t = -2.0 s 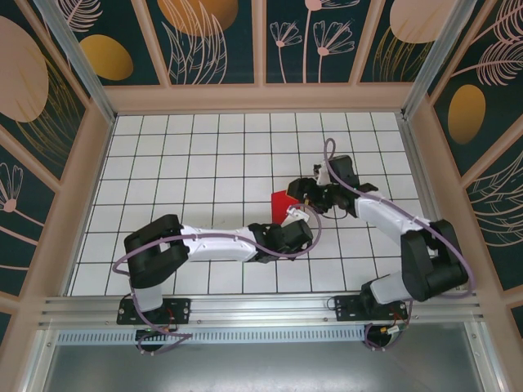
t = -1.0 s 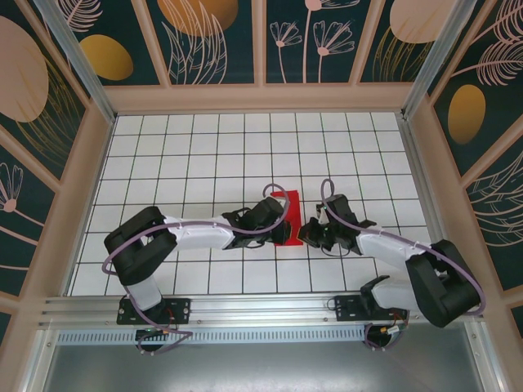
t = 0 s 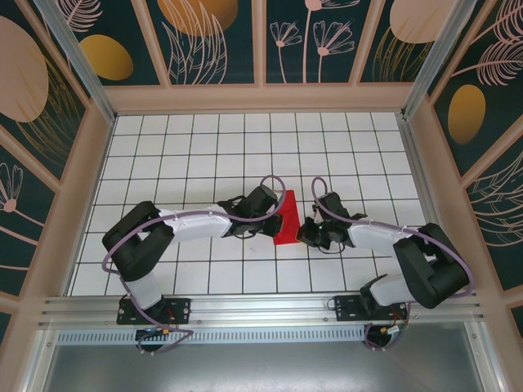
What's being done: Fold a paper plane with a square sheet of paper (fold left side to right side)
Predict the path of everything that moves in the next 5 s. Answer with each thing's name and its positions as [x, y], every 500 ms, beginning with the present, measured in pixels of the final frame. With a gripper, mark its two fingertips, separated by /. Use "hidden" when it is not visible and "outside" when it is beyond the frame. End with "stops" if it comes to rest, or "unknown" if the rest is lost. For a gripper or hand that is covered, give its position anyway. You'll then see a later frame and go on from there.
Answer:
robot's right gripper: [298, 238]/[299, 238] [298, 238]/[298, 238] [297, 238]/[298, 238] [297, 238]/[298, 238] [297, 238]/[298, 238] [297, 238]/[298, 238] [298, 234]/[299, 234] [290, 212]/[291, 212] [282, 212]/[283, 212] [285, 215]/[286, 215] [287, 217]/[287, 218]

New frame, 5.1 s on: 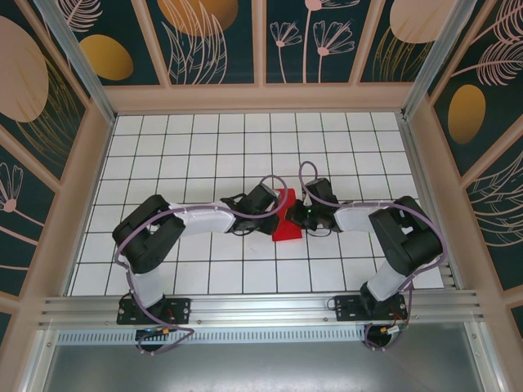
robot's left gripper: [269, 221]/[274, 223] [268, 223]/[277, 227] [278, 234]/[287, 237] [275, 238]/[283, 241] [274, 240]/[280, 242] [282, 228]/[288, 230] [280, 236]/[284, 238] stops
robot's right gripper: [287, 217]/[287, 218] [287, 217]/[287, 218] [287, 217]/[287, 218] [287, 217]/[287, 218] [287, 217]/[288, 218] [287, 217]/[288, 218] [287, 217]/[288, 218] [288, 213]/[288, 214] [282, 228]/[283, 228] [281, 229]/[282, 229] [291, 219]/[291, 219]

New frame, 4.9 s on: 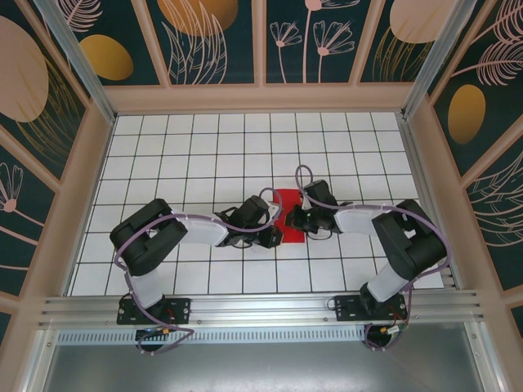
red paper sheet: [288, 216] [298, 207] [291, 213] [291, 215] [292, 216] [292, 216] [293, 216] [294, 216] [291, 216] stops
robot's left gripper: [280, 239]/[281, 240] [276, 240]/[279, 242] [284, 232]/[290, 234] [280, 234]/[284, 236] [279, 228]/[284, 230] [277, 233]/[281, 234] [278, 232]/[281, 233] [278, 231]/[281, 232] [272, 224]/[283, 227] [263, 219]/[276, 225] [263, 220]/[276, 225]
robot's right gripper: [287, 222]/[288, 223] [296, 214]/[296, 214] [286, 222]/[287, 222] [286, 223]/[286, 223] [286, 223]/[286, 223] [286, 223]/[287, 223] [293, 221]/[293, 221] [305, 217]/[305, 217] [309, 200]/[319, 207] [297, 213]/[307, 221] [294, 211]/[304, 219]

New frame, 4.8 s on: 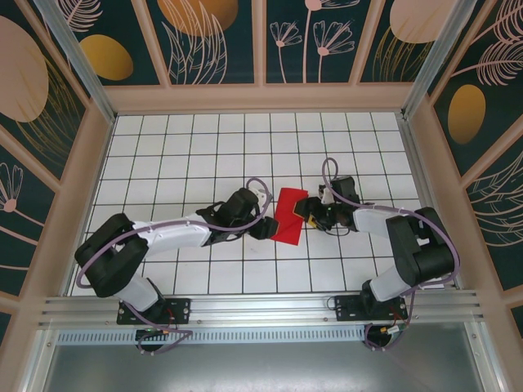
red paper sheet: [289, 216] [289, 216] [288, 216] [286, 213] [287, 207] [288, 201] [282, 187] [275, 174] [273, 168] [260, 164] [250, 182]
robot's left gripper: [262, 219]/[275, 225] [272, 215]/[280, 218] [276, 210]/[278, 211] [273, 209]/[279, 211] [252, 198]/[271, 208] [257, 205]/[279, 217] [242, 175]/[261, 183] [262, 179]/[271, 189] [266, 185]/[268, 188] [259, 183]/[259, 183] [240, 202]/[241, 202]
robot's right gripper: [294, 211]/[304, 219] [296, 208]/[306, 216] [296, 207]/[306, 215] [294, 208]/[297, 211] [295, 190]/[295, 190] [296, 189]/[296, 190] [304, 171]/[304, 171] [293, 169]/[293, 169] [290, 171]/[290, 171] [304, 165]/[314, 160] [355, 184]/[378, 195]

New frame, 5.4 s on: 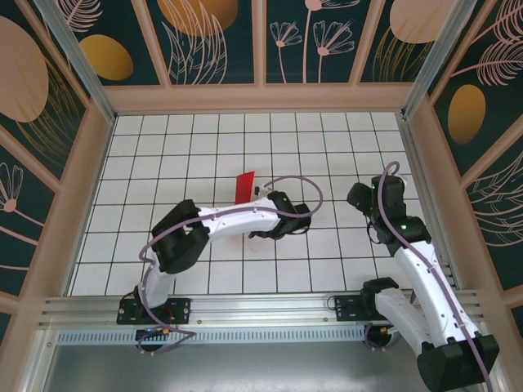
red paper sheet: [244, 202] [253, 207] [261, 212] [261, 212] [261, 212] [261, 212] [261, 212] [262, 212] [265, 212] stops
robot's left gripper: [241, 216]/[242, 216] [257, 220]/[264, 223] [266, 202]/[286, 207] [223, 196]/[241, 192] [230, 201]/[244, 196] [235, 208]/[247, 203] [242, 213]/[253, 208] [249, 215]/[256, 212] [255, 215]/[255, 215] stops
robot's right gripper: [358, 190]/[382, 203] [353, 195]/[376, 207] [337, 195]/[361, 206] [284, 185]/[299, 191] [262, 177]/[274, 181] [265, 185]/[275, 188] [265, 186]/[274, 188] [265, 186]/[274, 188] [268, 176]/[287, 177] [267, 230]/[286, 216] [254, 243]/[269, 224]

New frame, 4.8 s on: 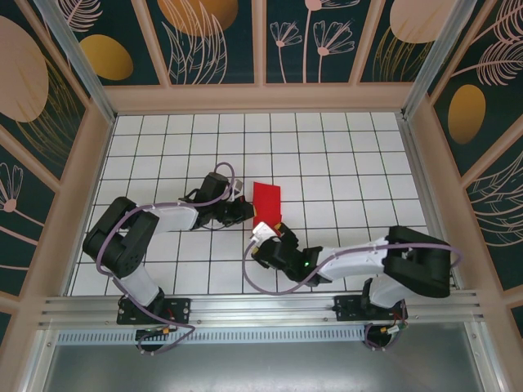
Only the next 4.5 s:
robot's left gripper: [255, 214]/[255, 214] [255, 215]/[256, 215] [255, 215]/[256, 215] [241, 207]/[251, 203] [263, 193]/[269, 191] [268, 200]/[273, 199] stops
robot's right gripper: [259, 246]/[276, 228] [252, 238]/[263, 223] [256, 229]/[256, 228] [257, 232]/[258, 232] [259, 232]/[259, 231] [259, 227]/[259, 227] [267, 222]/[267, 222] [276, 216]/[276, 216] stops

